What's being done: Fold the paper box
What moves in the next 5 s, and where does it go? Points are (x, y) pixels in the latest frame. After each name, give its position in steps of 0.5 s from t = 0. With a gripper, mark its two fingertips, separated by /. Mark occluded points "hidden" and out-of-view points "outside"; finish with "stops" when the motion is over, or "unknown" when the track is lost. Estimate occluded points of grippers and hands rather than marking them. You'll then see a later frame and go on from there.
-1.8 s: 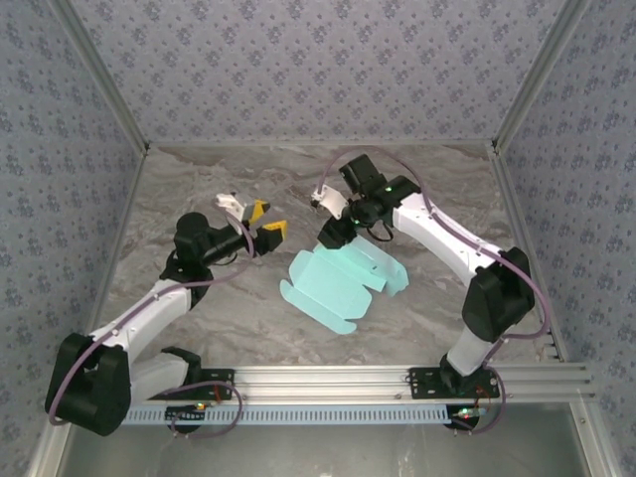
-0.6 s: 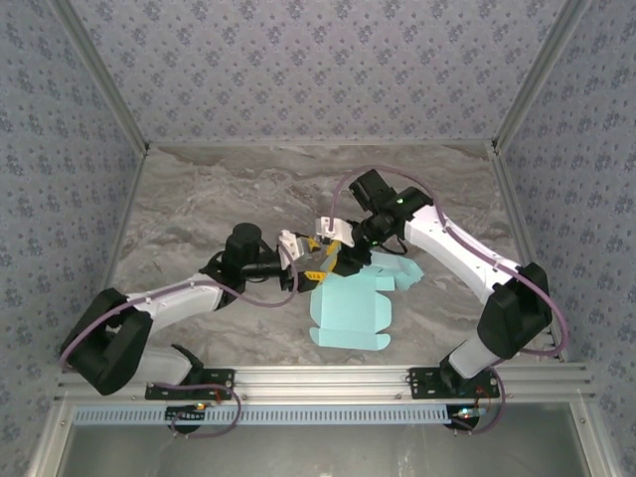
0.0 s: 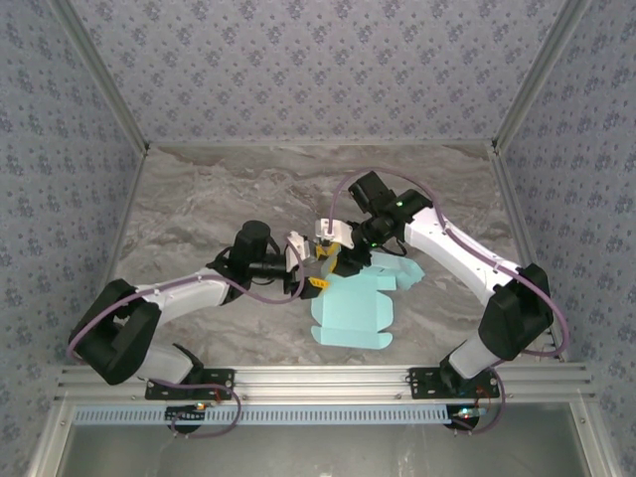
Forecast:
mint green paper box: (358, 295) (356, 293) (357, 291) (356, 272) (355, 249) (356, 246) (356, 248) (355, 246) (345, 235) (345, 245) (344, 245)
robot's left gripper: (326, 259)/(329, 283) (328, 260)/(330, 280) (328, 262)/(330, 275) (319, 246)/(324, 256) (314, 234)/(320, 240) (316, 235)/(321, 240) (316, 235)/(320, 241) (313, 230)/(318, 236) (300, 223)/(306, 230) (300, 229)/(306, 237) (301, 231)/(306, 240)
robot's right gripper: (331, 271)/(330, 256) (329, 270)/(328, 255) (330, 272)/(329, 251) (361, 235)/(373, 213) (413, 210)/(433, 207) (399, 215)/(412, 210) (384, 224)/(394, 218) (382, 219)/(393, 212) (392, 220)/(406, 212) (377, 227)/(389, 215) (370, 232)/(379, 219)

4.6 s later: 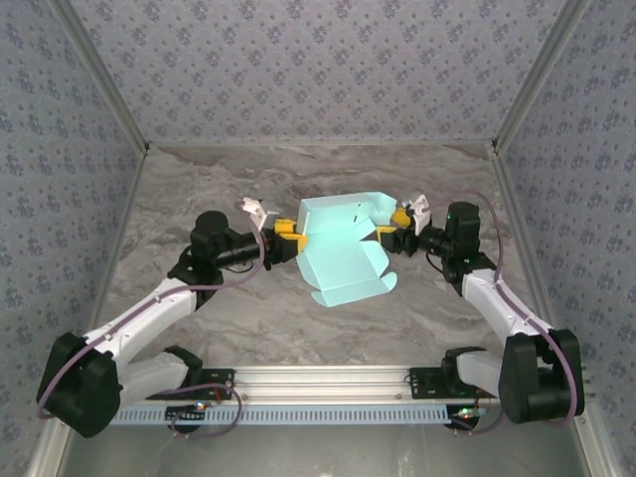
robot's right gripper: (376, 229)/(388, 216) (369, 232)/(378, 219) (372, 230)/(383, 215) (392, 206)/(406, 193) (391, 208)/(402, 198) (367, 232)/(371, 218) (355, 214)/(362, 207) (357, 200)/(360, 199) (354, 202)/(367, 199) (362, 210)/(378, 200) (349, 218)/(363, 211)

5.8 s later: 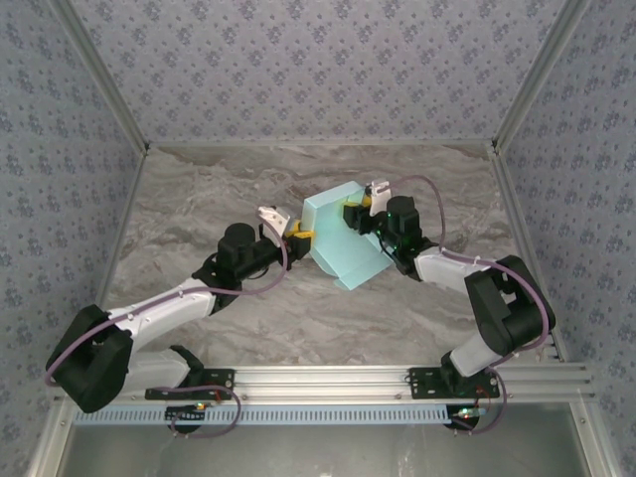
mint green paper box: (345, 232) (345, 232) (344, 235) (344, 235) (344, 235) (333, 236) (333, 276) (330, 290) (327, 295) stops
robot's left gripper: (304, 226)/(312, 233) (304, 226)/(312, 233) (303, 226)/(312, 233) (303, 226)/(311, 232) (303, 228)/(311, 234) (291, 217)/(299, 225) (306, 255)/(310, 267) (303, 264)/(306, 276) stops
robot's right gripper: (346, 203)/(360, 199) (344, 204)/(359, 199) (349, 211)/(357, 207) (345, 206)/(352, 204) (343, 208)/(355, 204) (358, 236)/(370, 219) (365, 263)/(372, 236) (358, 288)/(356, 264) (358, 281)/(357, 265) (358, 288)/(357, 264) (358, 288)/(357, 264)

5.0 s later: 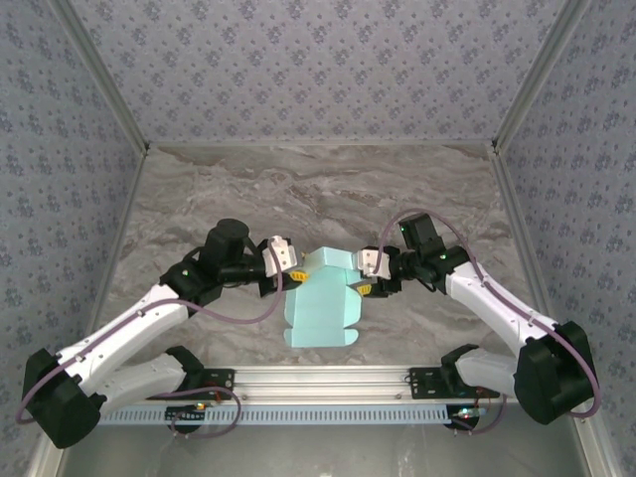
mint green paper box: (324, 292) (321, 295) (326, 294) (330, 292) (333, 289) (332, 281) (346, 267) (349, 266) (349, 266) (349, 266) (337, 265)
robot's left gripper: (303, 261)/(306, 274) (301, 264)/(303, 276) (299, 261)/(302, 274) (301, 261)/(303, 275) (302, 260)/(304, 274) (306, 254)/(309, 266) (300, 234)/(304, 241) (282, 224)/(294, 230) (277, 252)/(292, 250) (273, 257)/(291, 254) (269, 259)/(287, 256)
robot's right gripper: (358, 288)/(357, 264) (355, 284)/(354, 267) (355, 292)/(354, 260) (361, 281)/(362, 251) (360, 276)/(360, 259) (356, 275)/(360, 245) (365, 260)/(378, 230) (368, 228)/(395, 212) (353, 235)/(386, 230) (362, 243)/(383, 240) (351, 239)/(365, 239)

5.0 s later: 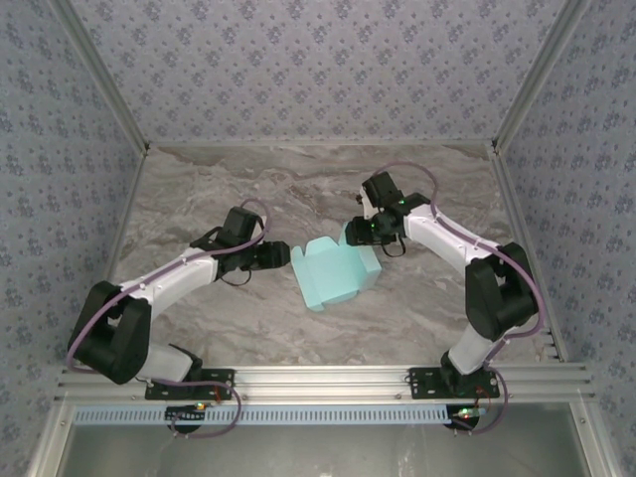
mint green paper box: (337, 265) (312, 252) (318, 252) (324, 252) (326, 252) (326, 252) (324, 262) (320, 265) (318, 263) (314, 260) (314, 255)
robot's left gripper: (269, 258)/(287, 256) (264, 253)/(283, 250) (248, 240)/(270, 237) (247, 244)/(269, 241) (241, 247)/(263, 242) (239, 253)/(262, 248) (272, 253)/(292, 257) (262, 266)/(283, 267) (256, 282)/(278, 278) (271, 278)/(292, 274) (274, 276)/(294, 273)
robot's right gripper: (351, 239)/(365, 239) (335, 240)/(346, 245) (337, 243)/(352, 258) (341, 219)/(358, 215) (337, 233)/(343, 226) (336, 238)/(341, 232) (344, 252)/(350, 252) (344, 243)/(353, 247) (346, 247)/(353, 251) (336, 251)/(340, 253) (335, 251)/(338, 251)

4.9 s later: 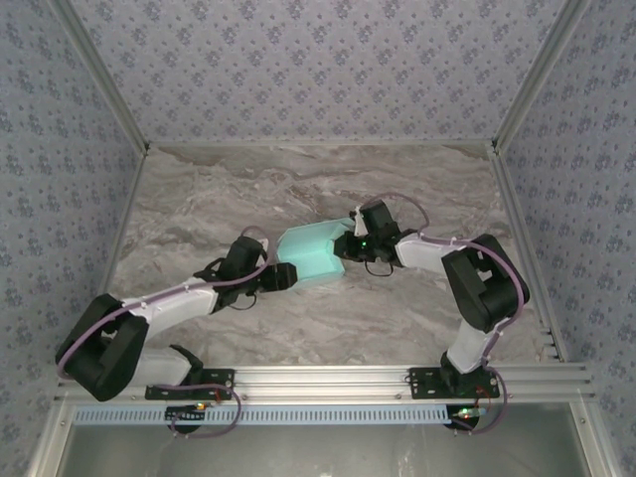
robot's left gripper: (273, 277)/(294, 274) (277, 271)/(297, 269) (283, 265)/(302, 264) (286, 242)/(307, 244) (272, 240)/(296, 245) (279, 236)/(293, 241) (292, 235)/(301, 237) (291, 257)/(300, 259) (285, 262)/(298, 265) (259, 234)/(284, 237) (273, 219)/(292, 206)
robot's right gripper: (335, 251)/(338, 251) (339, 255)/(343, 255) (343, 256)/(356, 255) (357, 260)/(379, 259) (358, 261)/(376, 255) (348, 253)/(360, 248) (341, 252)/(349, 250) (336, 262)/(344, 260) (347, 275)/(365, 270) (365, 241)/(394, 245) (363, 207)/(378, 236)

